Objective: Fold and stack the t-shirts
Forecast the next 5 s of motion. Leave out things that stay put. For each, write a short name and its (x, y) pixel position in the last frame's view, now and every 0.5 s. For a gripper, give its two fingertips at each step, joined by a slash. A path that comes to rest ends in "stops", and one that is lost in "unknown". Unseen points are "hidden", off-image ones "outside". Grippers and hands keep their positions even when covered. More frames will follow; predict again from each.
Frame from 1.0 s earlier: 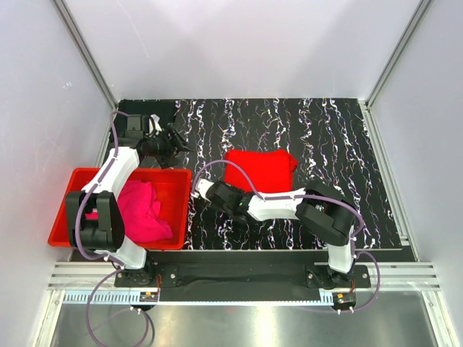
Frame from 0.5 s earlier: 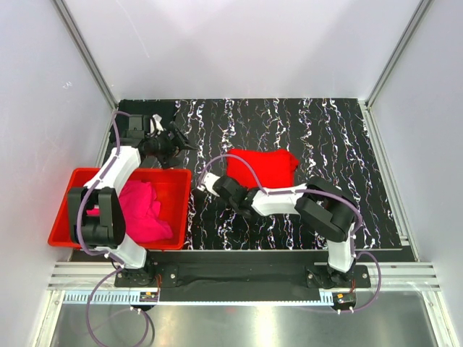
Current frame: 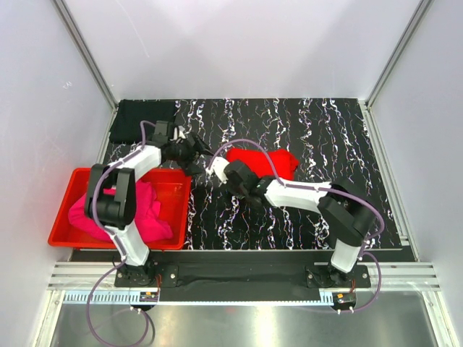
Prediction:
folded red t-shirt: (260, 171) (260, 171) (260, 172) (260, 173) (256, 171) (226, 146) (198, 131) (175, 126) (164, 120) (157, 111) (154, 108)
robot's left gripper: (206, 171)/(218, 156) (223, 176)/(235, 160) (229, 175)/(240, 158) (234, 168)/(242, 155) (239, 158)/(239, 158) (222, 129)/(222, 129) (191, 111)/(191, 111) (168, 103)/(168, 103) (159, 94)/(159, 94) (152, 85)/(153, 85) (145, 80)/(145, 80)
robot's right gripper: (235, 185)/(235, 185) (239, 184)/(239, 184) (239, 181)/(239, 181) (239, 179)/(239, 179) (234, 184)/(245, 174) (261, 171)/(284, 163) (270, 183)/(294, 176) (273, 185)/(296, 178) (270, 186)/(292, 179) stops

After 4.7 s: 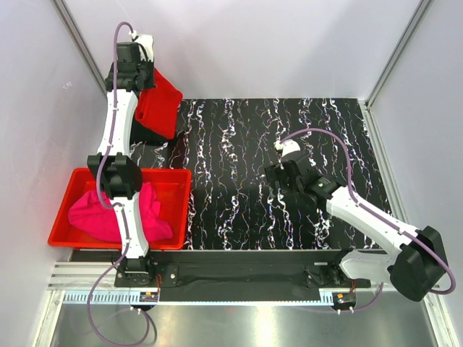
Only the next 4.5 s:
folded red t-shirt: (156, 106) (152, 109) (149, 111) (145, 114) (141, 118) stops
robot's left gripper: (149, 81)/(149, 81) (144, 81)/(144, 81) (142, 85)/(142, 85) (138, 90)/(138, 90) (133, 100)/(135, 100) (110, 95)/(126, 92) (141, 105)/(144, 104) (161, 127)/(163, 125) (205, 133)/(212, 131) (206, 191)/(212, 189)
robot's right gripper: (270, 186)/(293, 180) (268, 185)/(291, 179) (266, 185)/(288, 180) (263, 182)/(285, 177) (263, 181)/(285, 176) (263, 181)/(285, 177) (266, 184)/(288, 181) (269, 180)/(292, 178) (275, 194)/(295, 199) (287, 204)/(299, 216)

